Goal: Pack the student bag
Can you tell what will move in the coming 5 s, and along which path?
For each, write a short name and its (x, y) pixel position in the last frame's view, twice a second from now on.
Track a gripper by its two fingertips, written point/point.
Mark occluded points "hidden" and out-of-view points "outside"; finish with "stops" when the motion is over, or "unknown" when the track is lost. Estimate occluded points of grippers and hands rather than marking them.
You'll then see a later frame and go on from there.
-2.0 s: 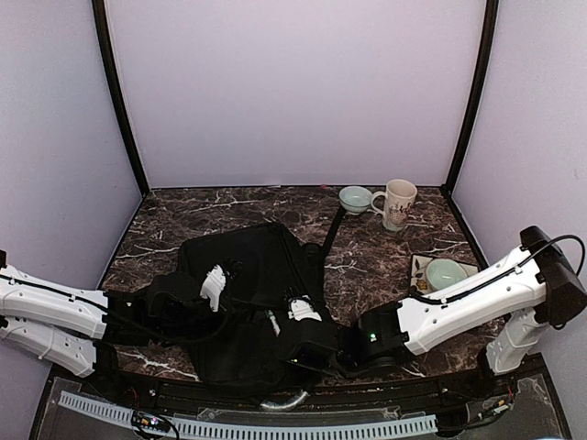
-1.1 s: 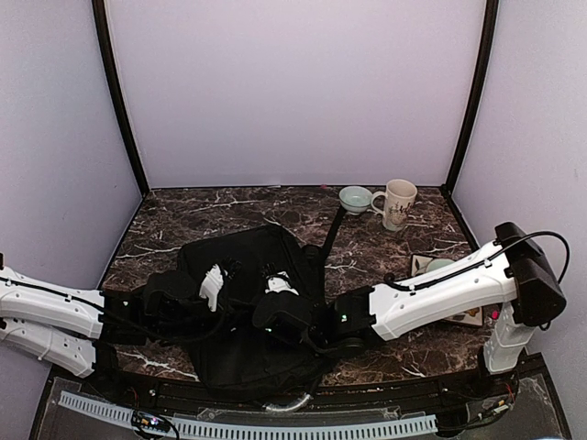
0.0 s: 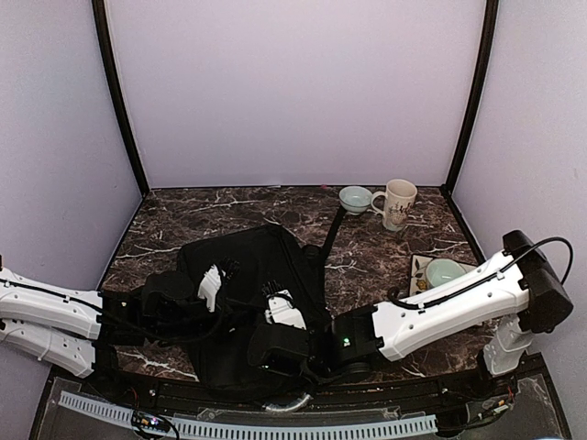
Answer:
black backpack: (256, 309) (256, 309) (256, 309) (257, 310) (258, 310) (259, 311) (259, 311) (266, 311) (278, 311) (283, 311) (283, 311)
left gripper: (257, 309)/(255, 314) (257, 309)/(255, 314) (257, 309)/(255, 314) (258, 307)/(254, 321) (251, 302)/(244, 326) (238, 295)/(228, 322) (231, 291)/(221, 317) (231, 291)/(221, 316) (232, 293)/(222, 317) (233, 287)/(223, 313) (235, 287)/(225, 311)
right gripper: (258, 340)/(261, 345) (256, 330)/(260, 335) (249, 323)/(252, 327) (251, 325)/(255, 330) (253, 351)/(257, 357) (284, 365)/(288, 373) (324, 348)/(327, 357) (337, 327)/(340, 338) (333, 311)/(336, 323) (295, 320)/(304, 332) (276, 330)/(285, 340)

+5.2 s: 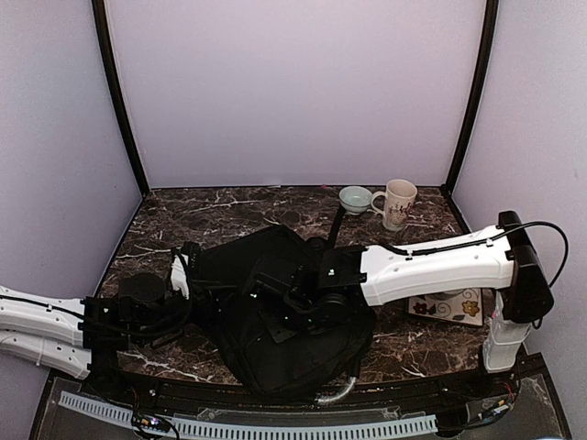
black backpack: (283, 311) (283, 313) (283, 318) (283, 319) (283, 319) (285, 319) (291, 320) (295, 321) (296, 322) stops
left gripper: (237, 288)/(227, 311) (248, 305)/(238, 324) (266, 321)/(259, 334) (273, 318)/(267, 329) (275, 318)/(269, 328) (276, 318)/(270, 328) (275, 318)/(269, 327) (273, 317)/(268, 326) (271, 316)/(266, 326) stops
right gripper: (268, 334)/(278, 343) (283, 343)/(294, 353) (297, 350)/(309, 361) (295, 350)/(307, 362) (295, 346)/(308, 354) (294, 346)/(307, 353) (287, 350)/(301, 356) (276, 353)/(290, 359) (263, 354)/(276, 362) (256, 353)/(268, 364) (253, 351)/(264, 362)

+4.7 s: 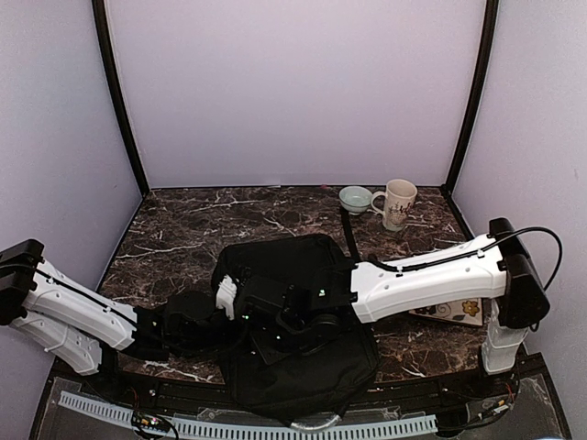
black backpack: (296, 325) (296, 325) (296, 325) (296, 325) (296, 325) (298, 326) (307, 326) (318, 334) (327, 342) stops
left gripper: (270, 315)/(265, 325) (265, 313)/(260, 325) (261, 312)/(256, 326) (255, 312)/(249, 330) (239, 320)/(232, 343) (239, 343)/(234, 356) (250, 337)/(248, 346) (260, 341)/(258, 347) (265, 346)/(263, 351) stops
right gripper: (256, 353)/(268, 364) (252, 350)/(263, 361) (255, 351)/(266, 361) (222, 346)/(242, 365) (261, 346)/(282, 367) (268, 347)/(289, 366) (277, 341)/(295, 361) (287, 347)/(303, 363) (284, 353)/(298, 367) (262, 350)/(276, 366) (240, 348)/(255, 365)

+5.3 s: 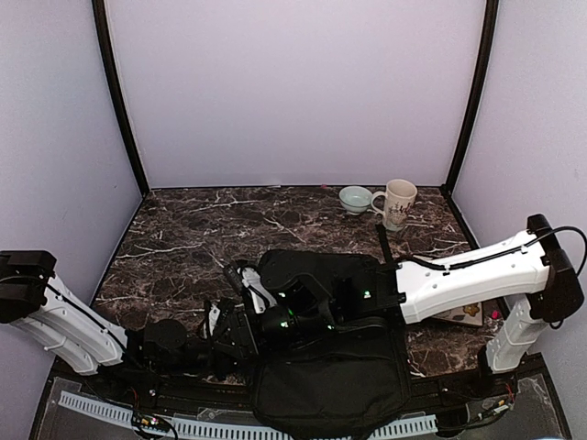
black backpack: (327, 343) (323, 339) (313, 328) (309, 318) stops
left gripper: (265, 346)/(263, 352) (262, 342)/(260, 348) (258, 334)/(257, 340) (259, 327)/(258, 333) (262, 325)/(261, 330) (263, 325)/(262, 331) (264, 329)/(263, 334) (266, 330)/(265, 336) (264, 333)/(263, 339) (264, 332)/(264, 337) (266, 326)/(265, 332)
right gripper: (227, 346)/(241, 364) (282, 360)/(298, 376) (304, 347)/(317, 361) (291, 329)/(304, 343) (272, 335)/(287, 349) (285, 336)/(298, 347) (286, 337)/(299, 348) (280, 329)/(293, 341) (281, 340)/(295, 349) (286, 341)/(300, 348) (305, 336)/(316, 344)

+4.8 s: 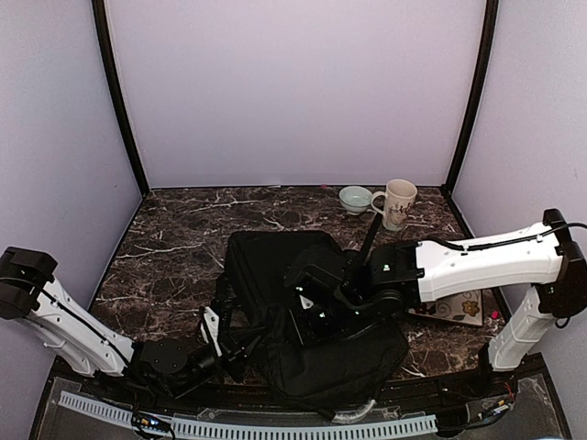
black backpack: (313, 319) (311, 318) (307, 320) (292, 317) (271, 309) (264, 307) (263, 311) stops
left gripper: (267, 326)/(266, 332) (264, 325)/(263, 331) (260, 326)/(259, 332) (264, 339)/(264, 348) (294, 362)/(294, 380) (321, 377)/(312, 387) (310, 343)/(300, 355) (312, 323)/(301, 332) (321, 320)/(306, 327) (328, 325)/(309, 330) (326, 333)/(305, 337)
right gripper: (289, 338)/(302, 346) (336, 331)/(345, 339) (361, 327)/(368, 336) (337, 311)/(345, 320) (299, 268)/(305, 275) (307, 229)/(314, 242) (338, 309)/(344, 319) (351, 336)/(356, 347) (352, 338)/(356, 351) (350, 341)/(352, 354) (349, 347)/(351, 357)

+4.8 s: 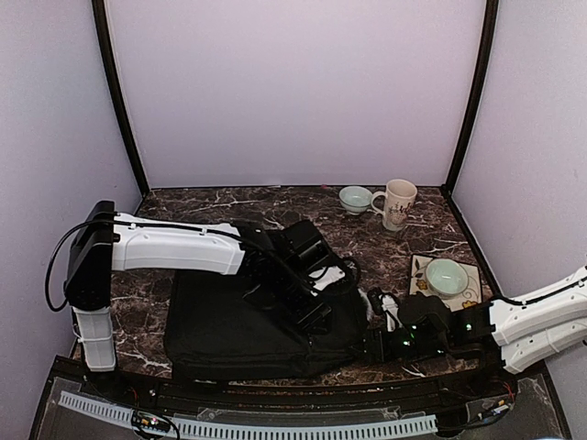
black backpack: (262, 313) (259, 315) (259, 315) (261, 316) (263, 316) (263, 316) (263, 315) (263, 309) (264, 299) (279, 307) (290, 314)
left gripper: (328, 331)/(308, 335) (321, 337)/(301, 341) (318, 341)/(301, 345) (317, 343)/(306, 346) (317, 344)/(311, 348) (318, 344)/(312, 348) (318, 339)/(312, 343) (317, 325)/(310, 330) (314, 307)/(307, 313) (343, 300)/(333, 307) (363, 300)/(351, 308)
right gripper: (351, 346)/(354, 357) (345, 349)/(348, 357) (345, 347)/(348, 353) (351, 343)/(353, 349) (355, 343)/(357, 349) (355, 341)/(357, 347) (355, 337)/(356, 344) (352, 329)/(354, 337) (345, 317)/(348, 327) (348, 322)/(351, 337) (352, 321)/(362, 343)

